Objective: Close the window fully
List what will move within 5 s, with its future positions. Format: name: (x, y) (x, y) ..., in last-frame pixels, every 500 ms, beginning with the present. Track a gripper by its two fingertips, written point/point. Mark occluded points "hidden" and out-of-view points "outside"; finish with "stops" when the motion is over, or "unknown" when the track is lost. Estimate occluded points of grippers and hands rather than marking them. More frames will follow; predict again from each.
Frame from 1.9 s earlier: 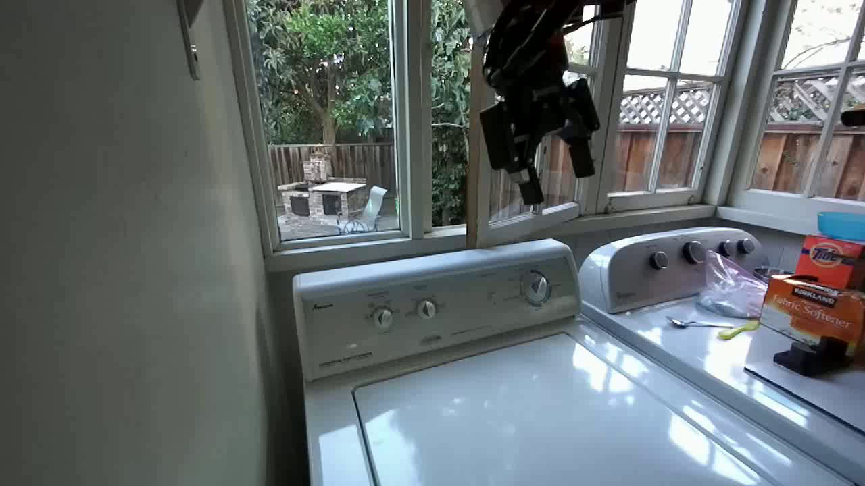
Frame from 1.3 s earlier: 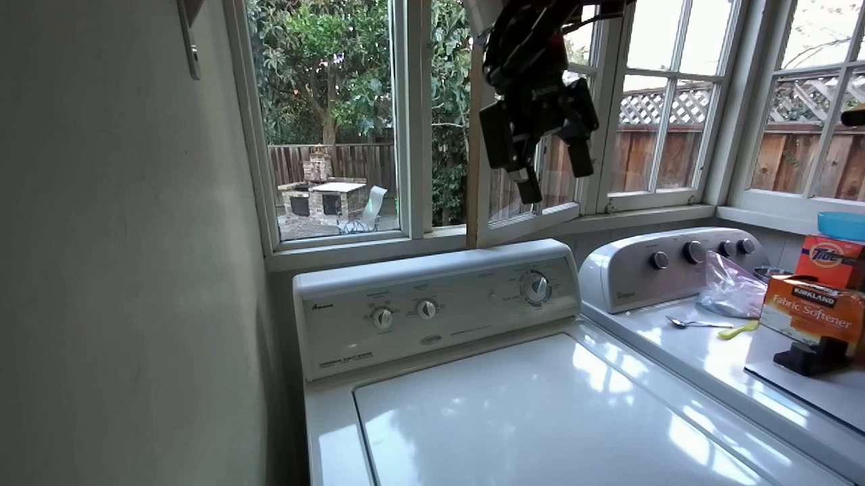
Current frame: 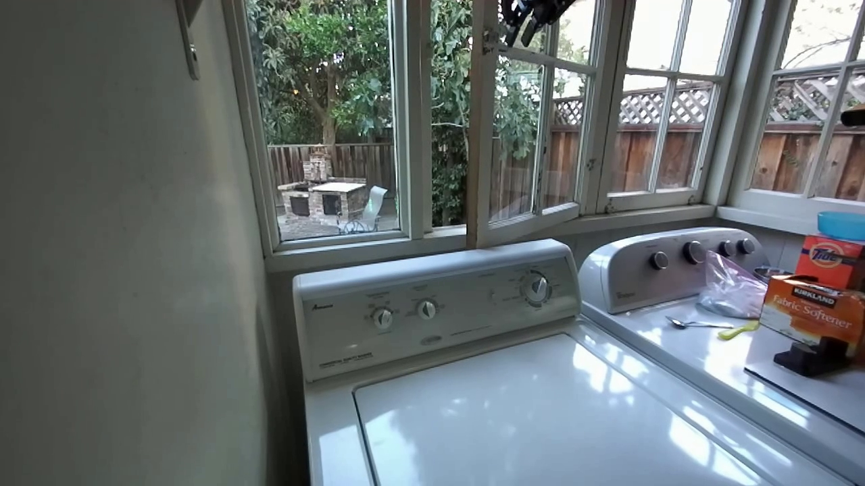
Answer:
white-framed casement window: (534, 113) (534, 113) (534, 113) (533, 113) (531, 113) (527, 113) (522, 113) (520, 113) stops
gripper: (524, 44)/(509, 45) (513, 32)/(512, 32) (510, 22)/(510, 22) (495, 13)/(495, 13) (479, 7)/(478, 7) (473, 7)/(473, 7) (466, 14)/(466, 14) (462, 20)/(462, 20) (462, 24)/(462, 24) (449, 28)/(449, 28) (453, 38)/(453, 38)

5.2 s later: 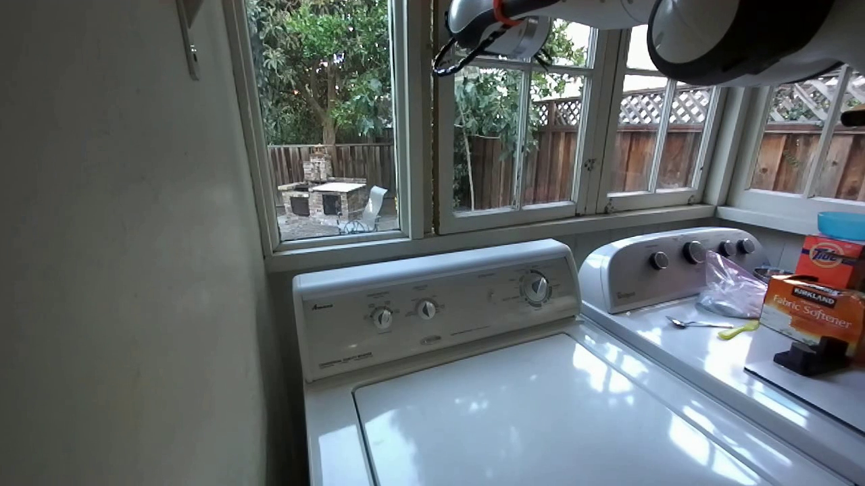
gripper: (452, 35)/(452, 35) (454, 31)/(453, 31) (462, 58)/(462, 58) (460, 60)/(460, 60) (457, 49)/(456, 50) (455, 46)/(455, 46) (453, 49)/(452, 49) (450, 52)/(450, 52) (450, 56)/(450, 57) (449, 64)/(448, 64) (444, 66)/(443, 66)

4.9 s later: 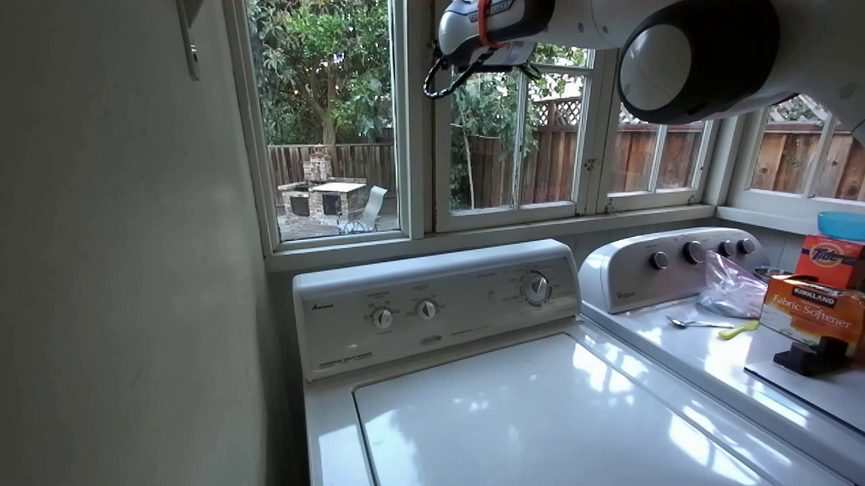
gripper: (444, 66)/(444, 66) (443, 67)/(443, 67) (444, 67)/(443, 67) (444, 67)/(443, 67) (444, 67)/(443, 67) (443, 68)/(443, 68) (451, 68)/(443, 68) (472, 87)/(447, 92) (483, 91)/(453, 103) (497, 95)/(465, 104) (490, 98)/(457, 101)

